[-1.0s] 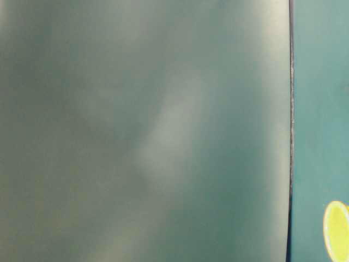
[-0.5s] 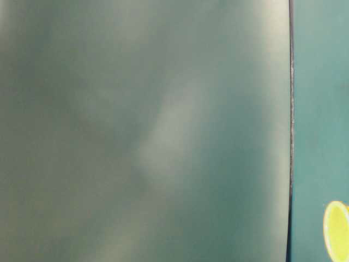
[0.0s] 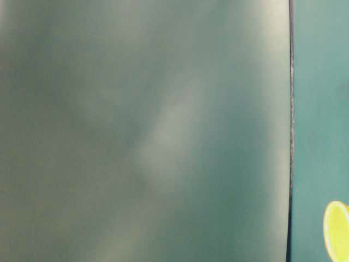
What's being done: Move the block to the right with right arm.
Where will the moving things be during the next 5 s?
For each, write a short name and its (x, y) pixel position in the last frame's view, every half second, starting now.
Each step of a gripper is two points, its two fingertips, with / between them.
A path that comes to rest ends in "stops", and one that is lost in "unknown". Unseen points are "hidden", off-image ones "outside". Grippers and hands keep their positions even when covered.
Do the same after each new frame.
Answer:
black gripper: outside (207, 13)/(212, 7) (299, 29)/(308, 21) (340, 32)/(348, 25) (342, 27)/(348, 21) (344, 24)/(348, 19) outside outside outside outside outside

